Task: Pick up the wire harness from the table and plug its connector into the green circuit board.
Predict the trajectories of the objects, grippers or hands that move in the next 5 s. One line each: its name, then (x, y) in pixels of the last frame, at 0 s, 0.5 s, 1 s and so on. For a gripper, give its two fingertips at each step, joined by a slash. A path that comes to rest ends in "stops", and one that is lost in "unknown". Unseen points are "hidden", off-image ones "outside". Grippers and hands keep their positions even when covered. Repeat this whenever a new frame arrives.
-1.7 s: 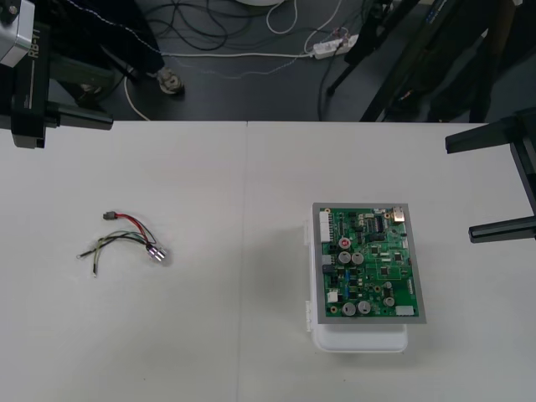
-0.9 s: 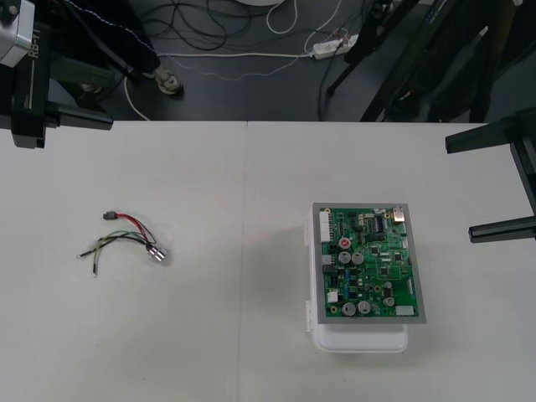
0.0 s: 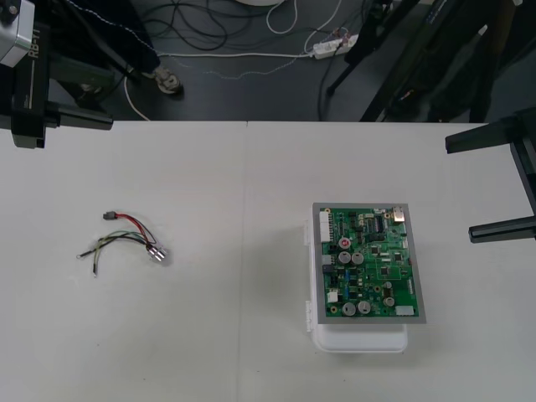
robot's left gripper: (110, 123)/(112, 89) (110, 123)/(112, 89) (110, 123)/(112, 89) (121, 148)/(123, 116) (116, 152)/(118, 118) (106, 172)/(115, 138) (105, 213)/(123, 184) (107, 196)/(134, 188) (86, 191)/(110, 203) (104, 181)/(122, 201) (121, 177)/(126, 203)
robot's right gripper: (467, 226)/(446, 148) (467, 226)/(446, 148) (467, 226)/(446, 148) (461, 229)/(442, 155) (469, 224)/(448, 150) (488, 214)/(467, 139) (517, 214)/(493, 134) (520, 224)/(502, 137) outside/(517, 147) outside/(529, 141) outside/(530, 140)

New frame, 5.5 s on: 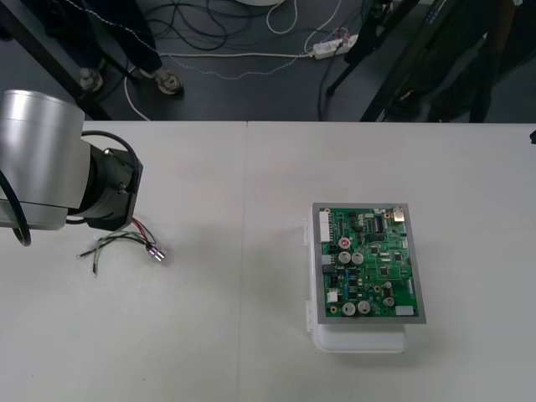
wire harness: (125, 240) (125, 240) (125, 240) hidden hidden hidden hidden hidden (123, 231) (120, 221) (127, 215)
robot's left gripper: (128, 186)/(122, 211) (136, 203)/(125, 228) (151, 230)/(132, 266) (154, 248)/(134, 288) (163, 251)/(142, 290) (159, 247)/(139, 285) (155, 254)/(141, 280) (154, 258)/(146, 272) (158, 238)/(154, 253) (152, 195)/(155, 211) (136, 172)/(145, 182)
robot's right gripper: outside/(534, 135) outside outside outside outside outside stops

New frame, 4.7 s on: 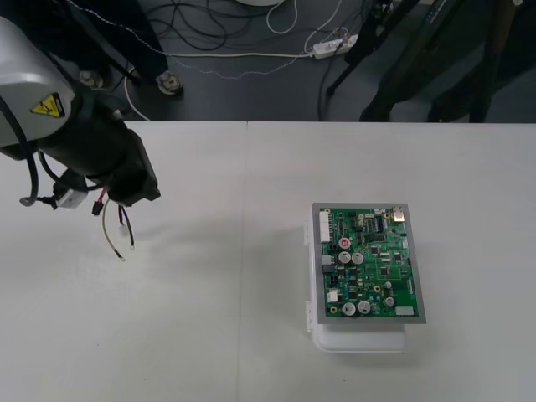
wire harness: (117, 214) (134, 215) (163, 206) (195, 156) (233, 169) (267, 189) (302, 200) (320, 230) (343, 255) (358, 264) (360, 264)
robot's left gripper: (143, 182)/(149, 196) (138, 165)/(147, 168) (149, 158)/(158, 141) (151, 129)/(156, 102) (185, 178)/(193, 154) (210, 236)/(221, 217) (248, 262)/(257, 249) (265, 300)/(267, 293) (284, 321)/(287, 313) (289, 340)/(295, 333) (288, 339)/(295, 332)
robot's right gripper: outside outside outside outside outside outside outside outside (508, 221)/(473, 140) (493, 219)/(455, 142) (486, 232)/(435, 154)

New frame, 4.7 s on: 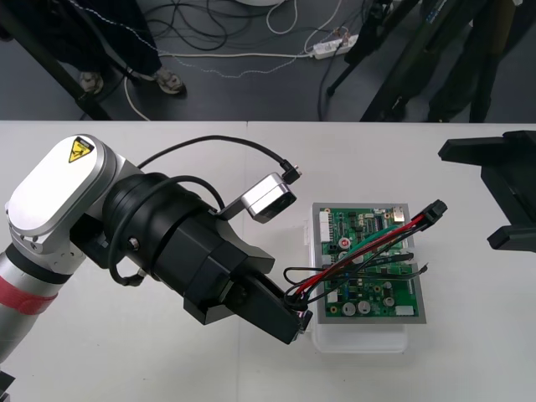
wire harness: (360, 265) (359, 264) (359, 263) (359, 262) (359, 262) (359, 262) (357, 262) (355, 263) (355, 254) (355, 244) (369, 263)
robot's left gripper: (288, 340)/(295, 333) (288, 338)/(295, 332) (288, 338)/(295, 331) (287, 339)/(295, 331) (287, 338)/(295, 330) (288, 338)/(295, 330) (287, 338)/(295, 330) (287, 338)/(295, 330) (289, 333)/(303, 319) (277, 276)/(295, 244) (227, 186)/(239, 164)
robot's right gripper: (491, 229)/(445, 152) (468, 216)/(420, 145) (460, 203)/(402, 128) (464, 225)/(395, 140) (465, 226)/(396, 144) (467, 230)/(395, 146) (440, 205)/(420, 181) (429, 202)/(421, 193) (427, 203)/(419, 194) (426, 204)/(418, 194) (438, 223)/(430, 213)

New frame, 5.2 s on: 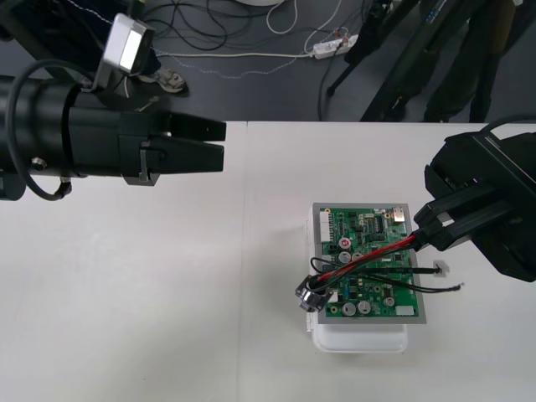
wire harness: (374, 271) (355, 233) (340, 199) (332, 184) (327, 185) (325, 188) (323, 190) (320, 193) (322, 193) (329, 194) (332, 196)
robot's left gripper: (220, 162)/(222, 136) (233, 160)/(221, 124) (272, 172)/(244, 114) (315, 190)/(282, 120) (333, 195)/(301, 119) (322, 192)/(296, 105) (332, 197)/(309, 104) (337, 202)/(315, 108) (344, 211)/(323, 115) (349, 197)/(335, 128) (349, 188)/(338, 134)
robot's right gripper: (435, 231)/(427, 221) (398, 194)/(392, 185) (378, 154)/(374, 144) (364, 136)/(362, 127) (361, 138)/(359, 128) (362, 141)/(360, 131) (360, 143)/(358, 133) (360, 148)/(358, 138) stops

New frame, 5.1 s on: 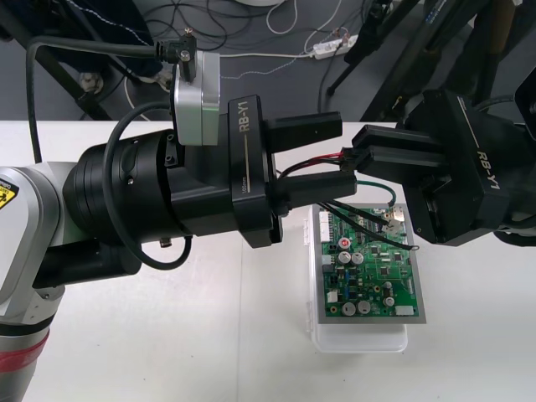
wire harness: (332, 196) (338, 196) (340, 196) (339, 194) (291, 178) (267, 203) (243, 229) (227, 251) (237, 256) (253, 263) (268, 268)
robot's left gripper: (348, 184)/(338, 138) (347, 175)/(345, 164) (347, 175)/(345, 164) (347, 174)/(345, 164) (279, 147)/(278, 139) (217, 172)/(217, 165) (193, 213)/(193, 206) (214, 245)/(214, 238) (224, 253)/(224, 247) (250, 258)/(250, 252) (271, 269)/(271, 263)
robot's right gripper: (362, 150)/(360, 140) (363, 149)/(361, 139) (366, 163)/(361, 134) (377, 210)/(356, 101) (389, 226)/(364, 116) (460, 285)/(410, 192) (474, 265)/(440, 192) (471, 240)/(450, 174) (460, 260)/(448, 201) (453, 263)/(443, 208) (443, 272)/(432, 218)

